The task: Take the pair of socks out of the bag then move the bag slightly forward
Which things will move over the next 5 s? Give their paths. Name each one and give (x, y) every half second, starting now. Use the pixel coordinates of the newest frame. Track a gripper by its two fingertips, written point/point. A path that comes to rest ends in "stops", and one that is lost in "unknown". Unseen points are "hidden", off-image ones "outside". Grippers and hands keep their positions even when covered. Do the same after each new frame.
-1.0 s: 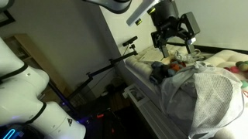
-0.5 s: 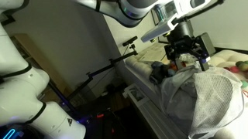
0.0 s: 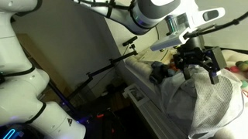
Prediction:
grey and white mesh bag: (201, 100) (202, 99) (204, 96) (210, 81) (218, 72) (227, 70) (240, 71) (246, 73) (245, 77) (240, 77) (237, 76)
gripper: (215, 83)/(189, 80) (213, 89)/(197, 86) (211, 78)/(210, 78) (223, 50)/(221, 50) (238, 25)/(237, 25) outside outside outside outside outside (234, 54)/(228, 54)

